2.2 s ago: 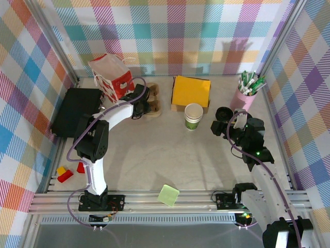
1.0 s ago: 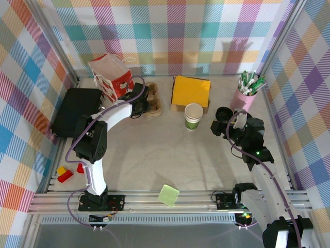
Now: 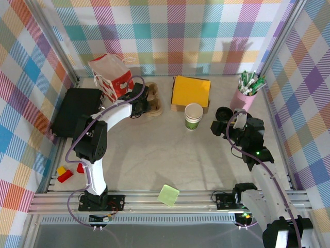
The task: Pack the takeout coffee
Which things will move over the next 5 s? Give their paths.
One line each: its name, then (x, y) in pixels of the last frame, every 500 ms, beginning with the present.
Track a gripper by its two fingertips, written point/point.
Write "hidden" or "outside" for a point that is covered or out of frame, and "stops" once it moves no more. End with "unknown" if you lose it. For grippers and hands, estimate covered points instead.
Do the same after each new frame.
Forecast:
brown pulp cup carrier: (153, 99) (153, 98) (153, 98) (153, 97) (152, 98) (152, 99) (152, 99) (153, 98) (155, 91) (160, 86) (166, 114)
robot's left gripper: (141, 109)/(144, 108) (142, 109)/(145, 108) (143, 108)/(144, 108) (143, 107)/(144, 106) (141, 108)/(143, 107) (140, 108)/(143, 107) (142, 109)/(144, 109) (143, 107)/(144, 107) (147, 98)/(147, 98) (147, 90)/(148, 90) (148, 122)/(148, 122)
robot's right gripper: (213, 122)/(226, 123) (213, 122)/(226, 123) (213, 122)/(226, 123) (213, 122)/(226, 122) (213, 122)/(226, 123) (215, 122)/(228, 122) (216, 124)/(230, 124) (216, 124)/(230, 124) (218, 118)/(232, 117) (214, 113)/(226, 110) (185, 115)/(195, 108)

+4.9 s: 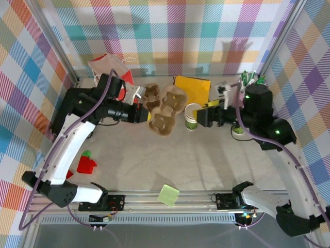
red and white paper bag: (114, 83) (114, 83) (114, 83) (114, 83) (114, 83) (114, 83) (114, 83) (115, 85) (120, 98) (132, 119) (154, 133)
brown pulp cup carrier: (167, 111) (162, 126) (163, 128) (165, 128) (170, 130) (181, 136) (188, 140) (189, 141) (190, 139) (187, 134) (179, 124)
robot's left gripper: (149, 116)/(149, 116) (147, 130)/(147, 130) (148, 132)/(148, 132) (148, 132)/(148, 132) (136, 116)/(148, 117) (94, 82)/(108, 75) (95, 76)/(105, 71) (102, 80)/(103, 80) (102, 91)/(102, 91) (116, 114)/(116, 113) (144, 126)/(144, 126)
robot's right gripper: (193, 112)/(203, 106) (167, 132)/(179, 120) (162, 134)/(173, 121) (162, 132)/(169, 124) (169, 131)/(173, 126) (181, 137)/(185, 132) (186, 140)/(190, 135) (187, 141)/(192, 137) (188, 138)/(193, 133) (188, 133)/(193, 128) (179, 126)/(183, 121)

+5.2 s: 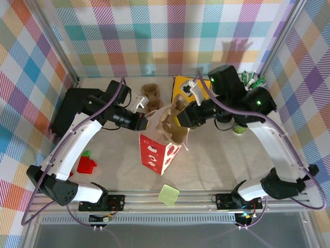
brown pulp cup carrier: (175, 120) (166, 126) (169, 130) (168, 133) (168, 137) (169, 142) (169, 143) (169, 143) (169, 143) (169, 139) (169, 139)
robot's left gripper: (147, 126)/(147, 126) (149, 126)/(149, 126) (149, 127)/(149, 127) (150, 127)/(150, 127) (150, 127)/(150, 127) (149, 125)/(149, 125) (149, 125)/(149, 125) (149, 125)/(149, 125) (149, 125)/(149, 125) (142, 115)/(149, 118) (160, 113)/(165, 115)
robot's right gripper: (175, 120)/(178, 117) (165, 127)/(168, 125) (169, 130)/(172, 128) (169, 132)/(174, 130) (170, 137)/(175, 134) (172, 143)/(177, 139) (171, 144)/(176, 140) (169, 147)/(176, 140) (164, 136)/(176, 127) (171, 125)/(184, 118) (188, 121)/(202, 119)

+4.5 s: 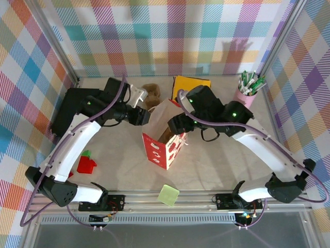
robot's left gripper: (142, 115)/(149, 118) (161, 113)/(165, 115) (167, 127)/(169, 127) (164, 141)/(165, 141) (164, 149)/(164, 149) (163, 155)/(163, 155) (163, 155)/(163, 155) (166, 143)/(166, 143) (165, 124)/(168, 125) (149, 102)/(161, 106) (136, 118)/(148, 122)
robot's right gripper: (171, 125)/(184, 118) (188, 121)/(202, 119) (189, 123)/(202, 122) (191, 121)/(204, 121) (194, 121)/(206, 121) (195, 121)/(208, 121) (195, 121)/(208, 121) (196, 121)/(209, 122) (197, 122)/(212, 121) (218, 120)/(239, 120) (237, 118)/(256, 125)

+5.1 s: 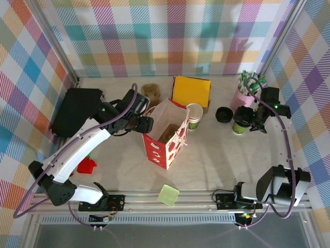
robot's left gripper: (136, 121)/(148, 124) (150, 129)/(160, 130) (148, 125)/(160, 127) (154, 121)/(158, 122) (148, 117)/(148, 117) stops

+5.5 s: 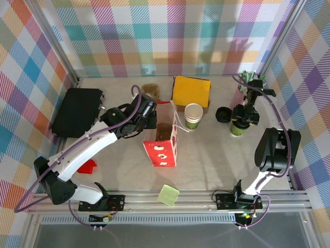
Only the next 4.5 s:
green coffee cup with black lid: (239, 126) (228, 125) (216, 112) (191, 102) (175, 102) (168, 101) (162, 114) (163, 121) (163, 125) (164, 128)
robot's left gripper: (150, 118)/(151, 118) (150, 118)/(150, 118) (150, 120)/(152, 120) (145, 120)/(152, 119) (141, 123)/(148, 122) (143, 126)/(148, 125) (140, 124)/(145, 124) (145, 138)/(149, 137) (148, 138)/(152, 137) (129, 125)/(137, 124)
robot's right gripper: (235, 119)/(248, 123) (225, 119)/(238, 120) (212, 108)/(226, 107) (188, 99)/(202, 96) (172, 100)/(186, 95) (167, 99)/(181, 94) (157, 113)/(170, 108) (158, 118)/(171, 113) (157, 122)/(169, 117) (157, 124)/(169, 120)

